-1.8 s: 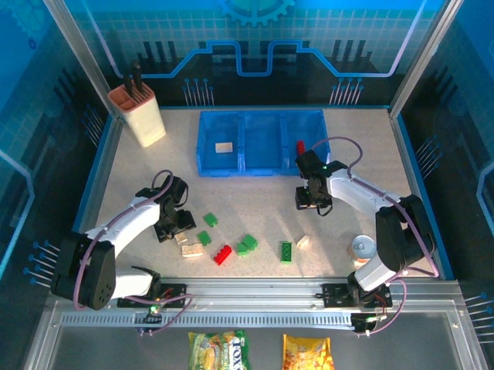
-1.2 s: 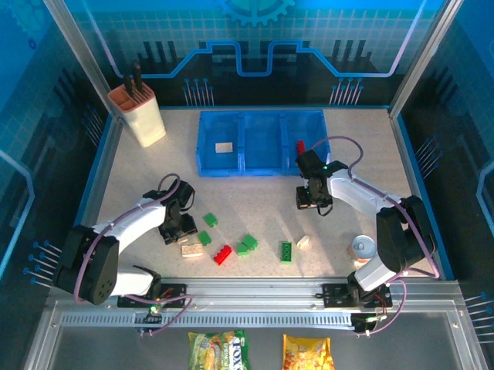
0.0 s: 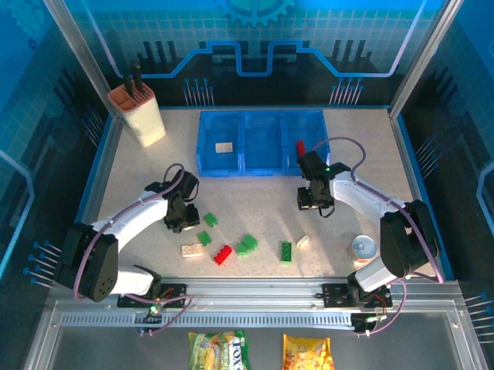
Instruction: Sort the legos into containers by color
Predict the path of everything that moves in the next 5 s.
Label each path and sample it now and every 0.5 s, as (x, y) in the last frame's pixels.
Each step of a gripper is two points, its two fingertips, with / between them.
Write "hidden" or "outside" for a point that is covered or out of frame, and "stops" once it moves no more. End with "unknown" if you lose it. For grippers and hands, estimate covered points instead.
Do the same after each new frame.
small beige lego brick: (188, 224) (200, 193) (212, 167) (220, 156) (224, 154) stops
robot's left gripper: (184, 227)/(193, 224) (197, 196)/(206, 194) (209, 167)/(218, 166) (218, 157)/(227, 157) (220, 159)/(228, 159) (219, 157)/(227, 158) (219, 156)/(228, 156) (218, 156)/(228, 156) (218, 156)/(228, 156) (216, 156)/(228, 157) (215, 148)/(229, 148)
robot's right gripper: (304, 205)/(315, 204) (306, 210)/(317, 209) (310, 212)/(321, 211) (312, 214)/(323, 213) stops

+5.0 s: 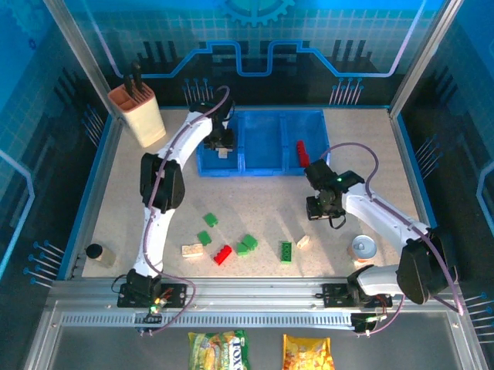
robot's left gripper: (215, 148)/(229, 148) (204, 157)/(219, 157) (183, 178)/(198, 178) (184, 182)/(199, 182) (185, 180)/(200, 181) (185, 180)/(200, 180) (185, 180)/(200, 180) (185, 179)/(200, 179) (183, 176)/(198, 176) (179, 175)/(194, 175) (175, 174)/(190, 173)
robot's right gripper: (314, 214)/(326, 213) (305, 219)/(317, 217) (301, 228)/(313, 226) (307, 234)/(319, 237) (299, 238)/(309, 243) (303, 241)/(308, 244) (304, 241)/(308, 242) (280, 212)/(284, 213) (238, 190)/(242, 189) (223, 184)/(224, 181) (219, 168)/(219, 165)

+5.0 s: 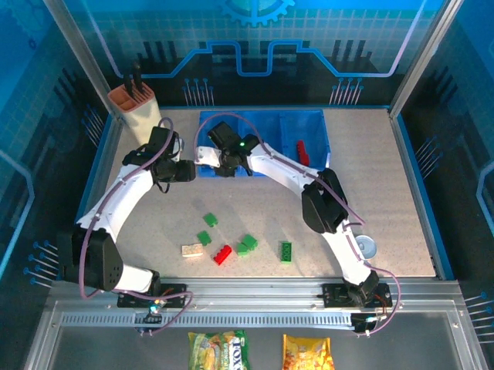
robot's right gripper: (219, 168)/(219, 165) (221, 166)/(222, 163) (223, 169)/(223, 163) (226, 170)/(227, 163) (231, 190)/(234, 182) (237, 221)/(242, 214) (248, 239)/(258, 231) (251, 246)/(262, 236) (250, 247)/(260, 238) (250, 245)/(260, 237) (253, 242)/(261, 235)

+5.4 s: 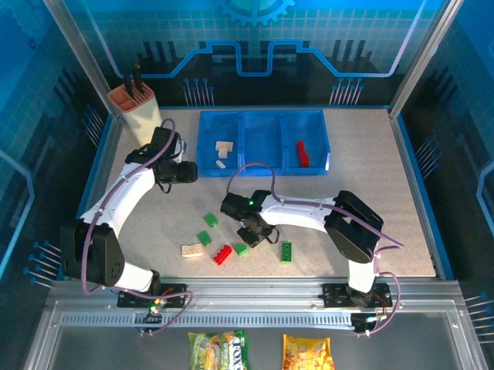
robot's left gripper: (177, 176)/(193, 175) (178, 176)/(193, 175) (178, 176)/(193, 175) (178, 176)/(193, 175) (178, 176)/(193, 175) (178, 176)/(194, 175) (179, 176)/(194, 175) (180, 176)/(195, 175) (182, 178)/(197, 177) (192, 191)/(208, 190) (192, 216)/(210, 213)
robot's right gripper: (254, 241)/(260, 235) (253, 221)/(259, 217) (257, 175)/(264, 174) (260, 156)/(267, 155) (260, 161)/(266, 160) (259, 165)/(268, 164) (259, 158)/(268, 158) (258, 155)/(269, 154) (260, 157)/(271, 156) (270, 170)/(282, 169) (281, 182)/(293, 181)

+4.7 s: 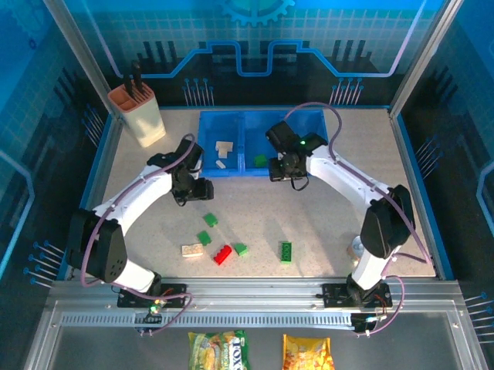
square green lego brick: (211, 220) (211, 220) (211, 220) (212, 220) (217, 218) (227, 207) hidden hidden (262, 150) stops
robot's left gripper: (192, 198)/(208, 197) (197, 219)/(215, 215) (204, 223)/(220, 220) (207, 223)/(219, 221) (212, 221)/(222, 219) (221, 210)/(230, 209) (242, 180)/(250, 180) (259, 157)/(268, 157) (256, 148)/(265, 147) stops
robot's right gripper: (276, 176)/(288, 175) (284, 185)/(296, 184) (286, 185)/(299, 184) (286, 185)/(299, 184) (287, 185)/(299, 184) (289, 185)/(302, 184) (301, 188)/(314, 188) (309, 191)/(322, 190) (314, 193)/(327, 193) stops

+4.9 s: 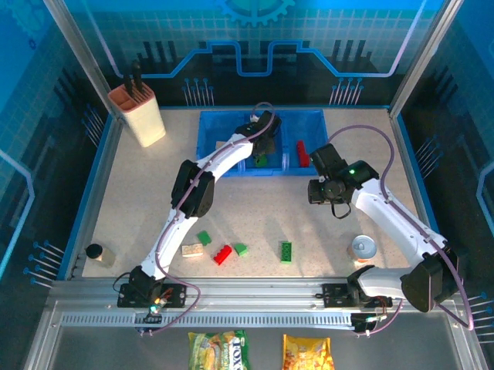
robot's left gripper: (257, 147)/(267, 146) (258, 138)/(269, 138) (237, 172)/(249, 172) (210, 183)/(223, 184) (187, 182)/(201, 183) (188, 183)/(202, 185) stops
robot's right gripper: (315, 196)/(328, 195) (314, 195)/(327, 195) (303, 211)/(316, 209) (285, 234)/(302, 230) (280, 248)/(296, 247) (280, 255)/(294, 255) (281, 259)/(293, 259) (283, 255)/(292, 255) (273, 220)/(282, 220) (262, 189)/(271, 189) (257, 164)/(264, 164)

